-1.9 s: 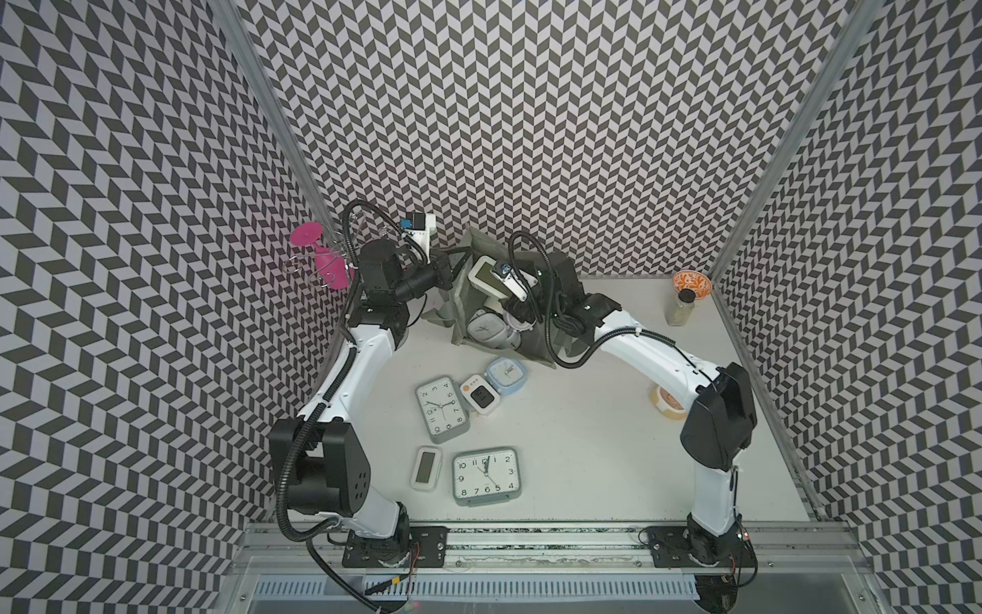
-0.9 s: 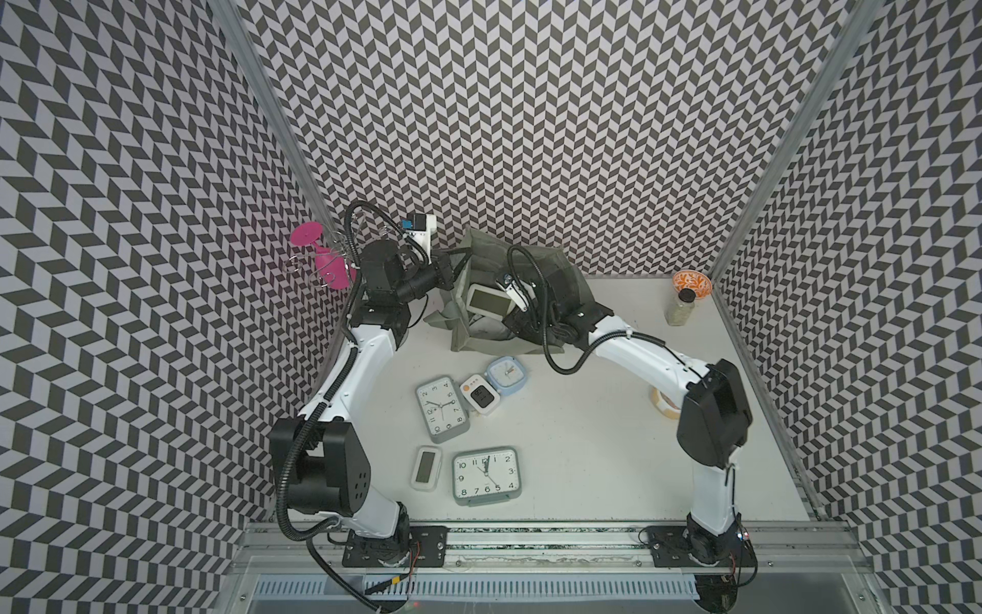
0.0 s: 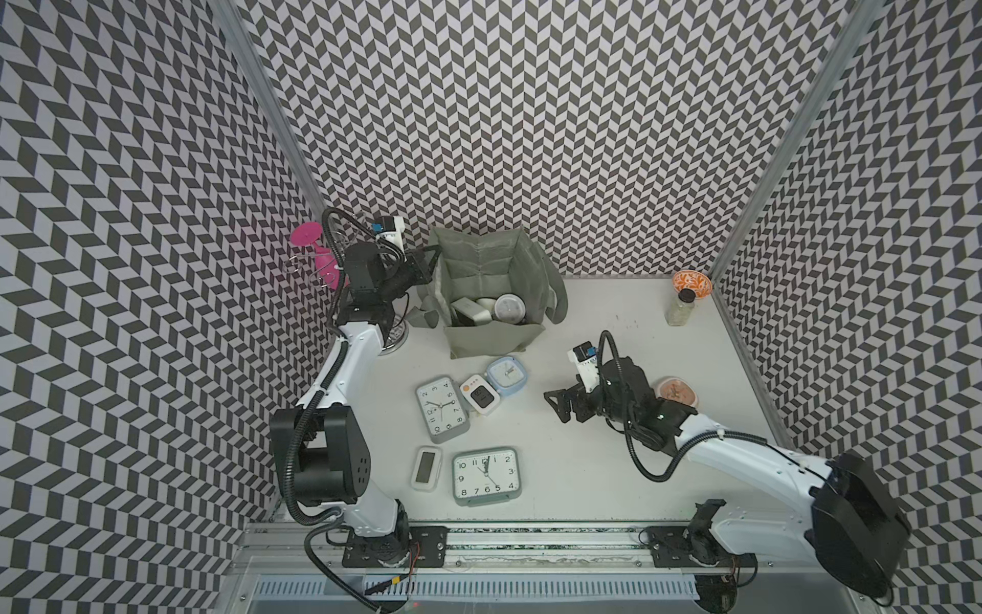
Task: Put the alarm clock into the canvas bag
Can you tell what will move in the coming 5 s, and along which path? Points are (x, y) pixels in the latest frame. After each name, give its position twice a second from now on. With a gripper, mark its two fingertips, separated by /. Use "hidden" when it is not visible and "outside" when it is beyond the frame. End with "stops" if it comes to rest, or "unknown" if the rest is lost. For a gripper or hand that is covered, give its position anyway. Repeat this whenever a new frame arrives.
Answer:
green canvas bag: (491, 292) (485, 290) (479, 288) (478, 287) (483, 288) (491, 289) (504, 289) (516, 291) (523, 293) stops
wide white digital clock: (471, 312) hidden hidden hidden hidden hidden hidden (495, 316) (496, 321) hidden hidden
light blue square alarm clock: (506, 375) (505, 373) (503, 372) (510, 374) (530, 379) (557, 370) (551, 327) (533, 294) (515, 292) (508, 304) (505, 309)
robot's left gripper: (437, 247)/(438, 247) (423, 248)/(424, 248) (414, 248)/(415, 247) (415, 247)/(416, 247) (428, 247)/(428, 247) (460, 247)/(461, 247) (472, 246)/(473, 246) (490, 248)/(490, 248) (495, 251)/(496, 251) stops
robot's right gripper: (544, 396)/(574, 379) (509, 399)/(540, 384) (495, 387)/(524, 373) (492, 385)/(521, 370) (512, 392)/(541, 378) (544, 386)/(577, 373) (554, 341)/(591, 325) (514, 311)/(549, 293) (504, 302)/(538, 279) (507, 313)/(531, 287) (504, 318)/(528, 290)

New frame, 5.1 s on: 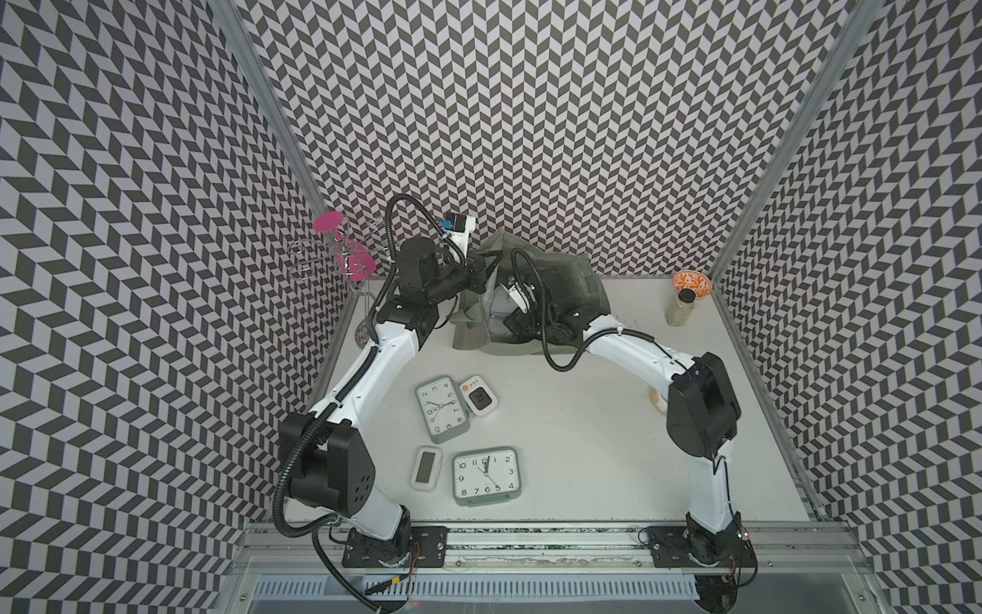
green canvas bag: (529, 296) (531, 298) (531, 298) (531, 298) (544, 296) (558, 295) (566, 293) stops
round white alarm clock: hidden (528, 318) (529, 318) (529, 318) (553, 314) (579, 310) hidden hidden hidden hidden hidden
light blue square alarm clock: (505, 310) (505, 310) (506, 310) (508, 310) (531, 307) (555, 303) hidden hidden hidden hidden hidden
robot's left gripper: (501, 252)/(501, 253) (497, 251)/(498, 251) (501, 252)/(502, 252) (502, 252)/(503, 253) (500, 245)/(501, 245) (504, 245)/(510, 245) (472, 254)/(502, 255) (439, 357)/(476, 351) (466, 397)/(495, 385) (473, 408)/(502, 394) (466, 407)/(495, 393)
robot's right gripper: (506, 318)/(531, 290) (548, 315)/(581, 297) (592, 302)/(615, 305) (585, 304)/(598, 307) (599, 283)/(600, 283) (618, 267)/(619, 267) (621, 274)/(622, 275) stops

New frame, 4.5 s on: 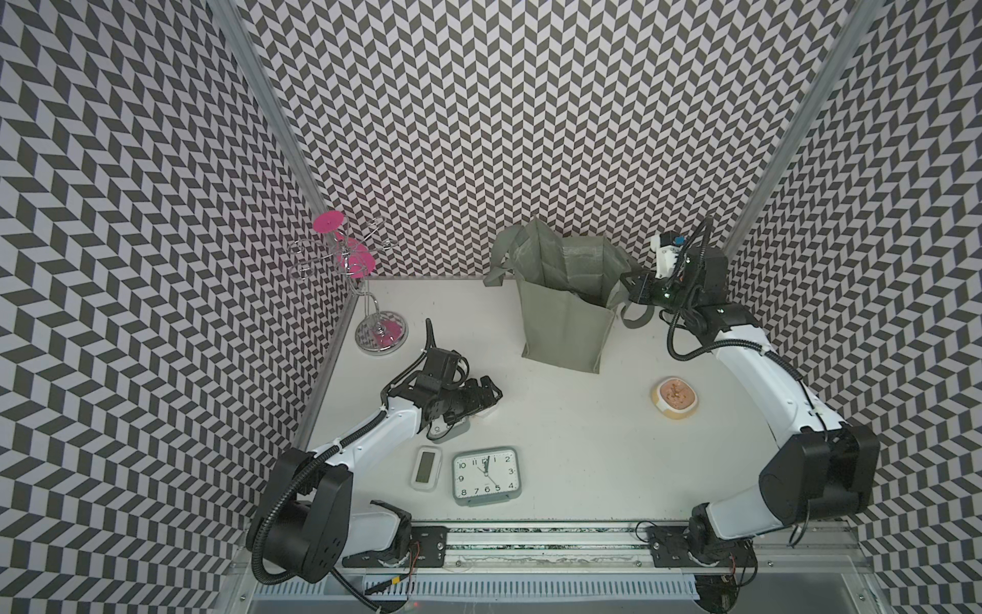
small white and orange digital clock: (479, 394) (481, 394) (484, 393) (486, 392) (489, 390) (488, 387) (493, 296) (554, 250) (574, 256) (579, 272) (585, 289)
robot's left gripper: (473, 409)/(502, 395) (466, 407)/(495, 393) (473, 406)/(502, 392) (477, 393)/(505, 385) (479, 392)/(506, 389) (478, 386)/(501, 385) (479, 318)/(506, 320) (548, 245)/(573, 255) (579, 250)/(595, 270) (577, 268)/(584, 292) (577, 281)/(584, 305)

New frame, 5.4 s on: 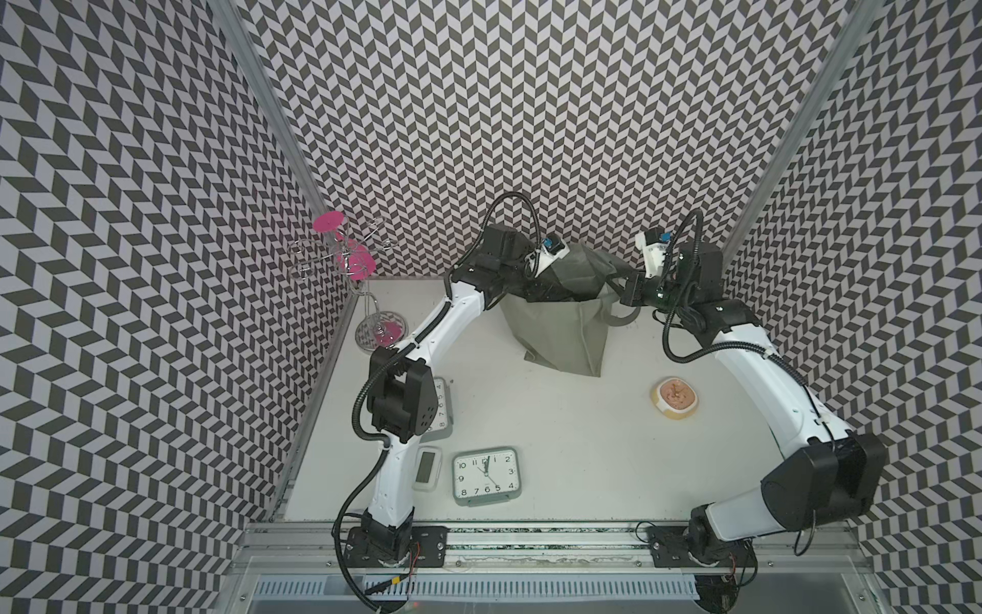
large grey-green analog clock: (486, 476) (486, 476) (486, 476) (486, 476) (486, 476) (487, 476) (495, 475) (526, 468) stops
robot's left gripper: (555, 261)/(571, 292) (500, 263)/(534, 284) (433, 360)/(473, 357) (425, 423)/(459, 418) (426, 458)/(452, 452) (432, 475)/(463, 467) (462, 477)/(492, 467) (472, 461)/(507, 447) (426, 475)/(460, 445) stops
robot's right gripper: (608, 277)/(609, 277) (614, 276)/(615, 276) (614, 277)/(615, 277) (614, 277)/(615, 277) (619, 278)/(620, 278) (622, 278)/(623, 278) stops

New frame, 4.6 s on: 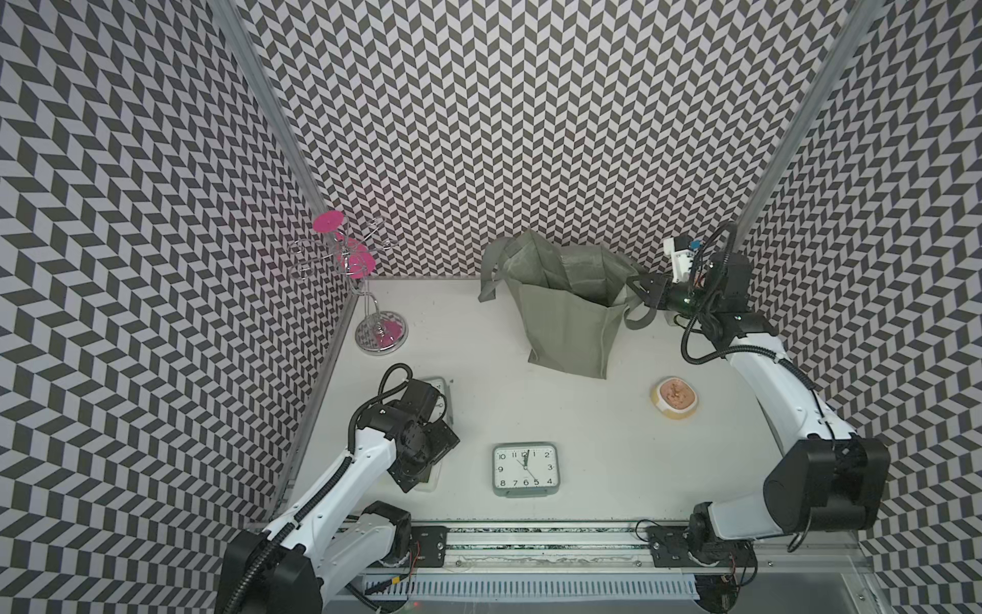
slim white digital clock: (425, 468) (434, 459) (444, 450) (451, 444) (451, 445) (452, 445) (454, 443) (454, 442) (454, 442) hidden (528, 252)
robot's left gripper: (418, 480)/(451, 448) (427, 473)/(458, 444) (450, 447)/(478, 422) (465, 431)/(497, 412) (437, 456)/(472, 433) (433, 466)/(467, 440) (436, 454)/(470, 431) (436, 451)/(472, 432) (440, 452)/(473, 438) (459, 395)/(492, 384) (502, 280)/(537, 282)

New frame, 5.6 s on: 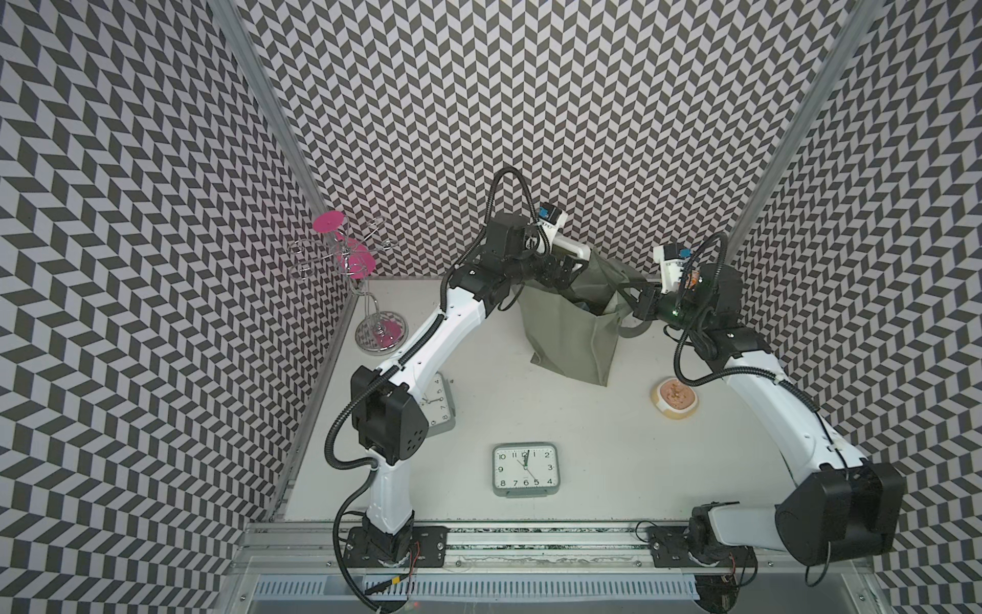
slim white digital clock: (569, 247) hidden hidden hidden (595, 304) hidden hidden hidden hidden hidden hidden
robot's left gripper: (557, 247)/(585, 262) (574, 272)/(595, 291) (576, 281)/(595, 301) (571, 278)/(593, 299) (509, 278)/(538, 289) (487, 355)/(515, 355) (480, 425)/(503, 420) (486, 456)/(509, 448) (489, 476)/(514, 468) (496, 483)/(518, 474) (500, 481)/(524, 471)
robot's right gripper: (617, 286)/(618, 286) (613, 287)/(614, 287) (608, 286)/(609, 286) (608, 285)/(609, 285) (613, 273)/(626, 273) (639, 278)/(677, 277) (594, 396)/(616, 392) (574, 457)/(588, 461) (568, 471)/(578, 476) (563, 474)/(572, 480) (560, 476)/(566, 480)

